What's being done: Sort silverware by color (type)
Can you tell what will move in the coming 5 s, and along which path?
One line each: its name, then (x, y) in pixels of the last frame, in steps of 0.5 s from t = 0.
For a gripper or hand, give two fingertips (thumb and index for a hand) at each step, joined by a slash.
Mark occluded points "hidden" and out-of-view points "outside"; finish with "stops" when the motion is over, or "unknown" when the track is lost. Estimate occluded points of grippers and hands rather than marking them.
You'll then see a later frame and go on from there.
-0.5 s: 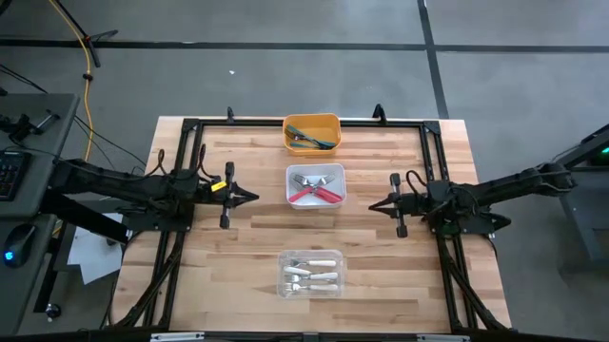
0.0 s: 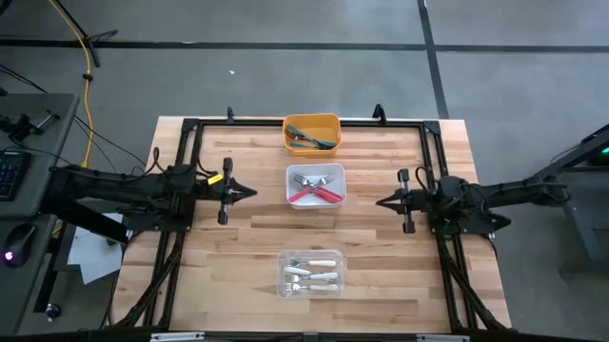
robot's left gripper: (257, 193)/(257, 193) (255, 186)/(255, 186) (247, 182)/(247, 182) (240, 177)/(240, 177) (236, 176)/(236, 176) (234, 171)/(234, 171) (235, 171)/(235, 171) (237, 168)/(237, 168) (233, 159)/(233, 159) (236, 164)/(236, 164) (236, 164)/(236, 164)
robot's right gripper: (375, 203)/(375, 203) (380, 193)/(380, 193) (383, 187)/(383, 187) (383, 183)/(383, 183) (383, 181)/(383, 181) (383, 180)/(383, 180) (387, 166)/(387, 166) stops

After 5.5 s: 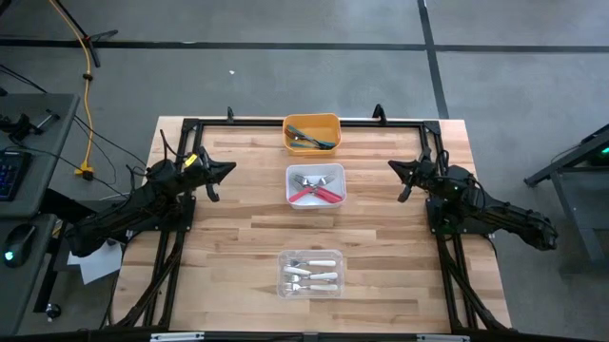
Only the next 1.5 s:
human hand: outside outside (23, 278)/(3, 254) (25, 264)/(14, 239)

